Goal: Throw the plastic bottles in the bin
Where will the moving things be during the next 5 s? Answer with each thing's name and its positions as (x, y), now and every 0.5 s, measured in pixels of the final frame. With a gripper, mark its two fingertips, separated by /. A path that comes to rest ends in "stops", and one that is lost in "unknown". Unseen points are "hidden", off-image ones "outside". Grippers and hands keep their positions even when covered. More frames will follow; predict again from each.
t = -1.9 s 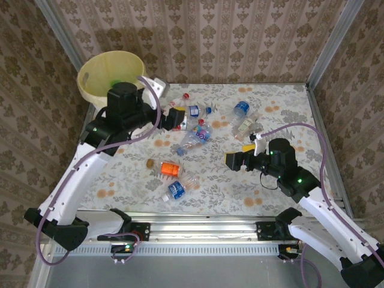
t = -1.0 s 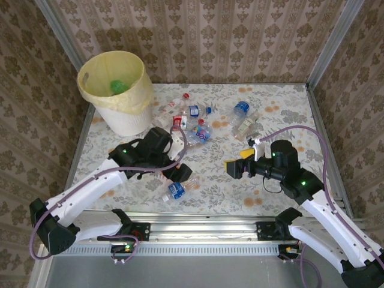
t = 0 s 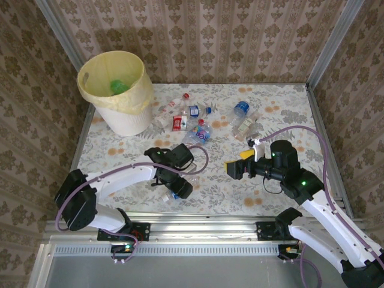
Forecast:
small blue-label water bottle: (181, 188) (181, 188) (182, 189) (183, 189) (183, 188) (186, 180) (187, 170) (188, 157) (188, 145) (178, 129) (156, 114)
robot's left gripper: (174, 183)/(186, 193) (173, 184)/(185, 193) (173, 185)/(186, 195) (175, 188)/(187, 197) (177, 189)/(187, 196) (181, 183)/(191, 190) (184, 174)/(193, 181) (184, 162)/(193, 169) (183, 150)/(193, 157) (175, 133)/(186, 140) (152, 115)/(164, 120)

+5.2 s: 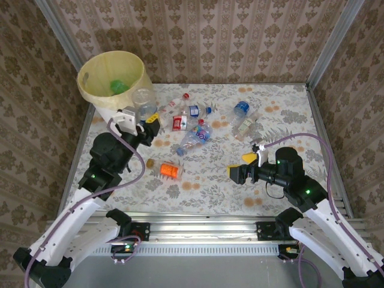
small blue-label water bottle: (146, 108) (119, 94) (92, 79) (82, 70) (83, 62) (81, 53) (88, 53) (110, 89) hidden hidden (104, 92)
robot's left gripper: (142, 109)/(155, 114) (114, 91)/(129, 93) (88, 80)/(103, 80) (81, 75)/(95, 74) (84, 65)/(98, 66) (84, 58)/(97, 57) (84, 53)/(103, 47) (86, 65)/(107, 57) (107, 87)/(131, 81) (127, 134)/(148, 128) (146, 172)/(166, 166)

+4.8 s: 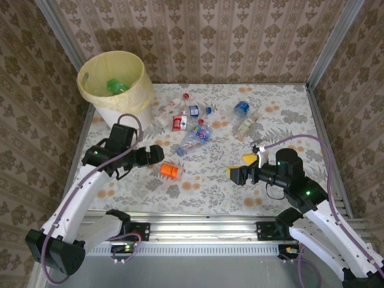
orange-label bottle: (166, 168) (166, 168) (166, 168) (167, 168) (167, 167) (164, 166) (164, 163) (165, 154) (164, 138) (146, 114) (120, 92)
robot's left gripper: (140, 161)/(161, 155) (152, 176)/(170, 168) (155, 176)/(173, 168) (157, 175)/(174, 166) (159, 171)/(175, 165) (159, 173)/(172, 168) (160, 171)/(170, 168) (161, 160)/(171, 159) (162, 146)/(172, 147) (156, 127)/(167, 129) (118, 101)/(130, 102)

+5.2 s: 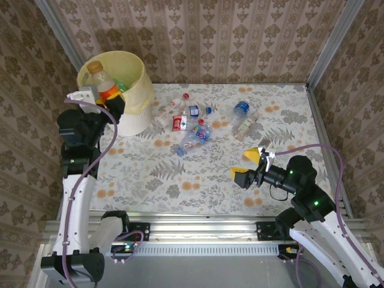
orange-label bottle: (105, 84) (88, 69) (86, 69) (91, 70) (105, 80) (131, 83) hidden (131, 83) stops
robot's left gripper: (107, 93)/(119, 93) (90, 74)/(103, 75) (86, 71)/(100, 73) (92, 71)/(105, 71) (88, 72)/(110, 66) (83, 71)/(107, 66) (115, 68)/(140, 74) (161, 94)/(179, 110) (184, 125)/(197, 138) (184, 138)/(196, 150) (183, 142)/(195, 153)

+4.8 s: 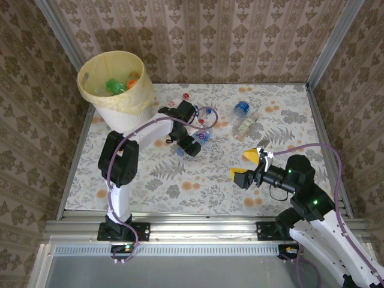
large bottle with colorful label: (196, 139) (198, 140) (199, 140) (200, 140) (202, 134) (203, 122) (187, 106) (166, 90) (139, 77) (114, 66) (101, 59)
robot's left gripper: (182, 141)/(195, 152) (182, 143)/(194, 154) (183, 145)/(194, 154) (185, 146)/(193, 152) (188, 142)/(195, 148) (187, 135)/(194, 141) (180, 123)/(188, 129) (157, 107)/(167, 112) (136, 95)/(146, 98) (111, 84)/(123, 85) (102, 80)/(114, 79)

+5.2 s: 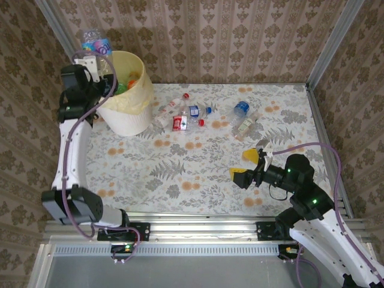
large bottle with colorful label: (99, 57) (113, 77) (116, 81) stops
clear bottle with white cap and green band: (246, 126) (246, 126) (246, 126) (247, 126) (245, 122) (241, 116) (220, 95) (193, 70) (167, 45) (149, 41) (139, 54)
robot's left gripper: (100, 79)/(113, 77) (101, 82)/(124, 78) (106, 87)/(133, 91) (116, 99)/(142, 107) (112, 104)/(139, 110) (107, 111)/(133, 110) (95, 116)/(120, 112) (81, 131)/(107, 121) (79, 150)/(103, 138) (76, 157)/(101, 145) (85, 151)/(110, 141)
robot's right gripper: (230, 169)/(242, 154) (232, 129)/(250, 131) (235, 120)/(252, 130) (238, 126)/(253, 134) (242, 132)/(253, 136) (237, 131)/(248, 134) (210, 106)/(221, 104) (175, 79)/(186, 69) (152, 60)/(161, 49) (134, 54)/(143, 44) (128, 74)/(136, 64)

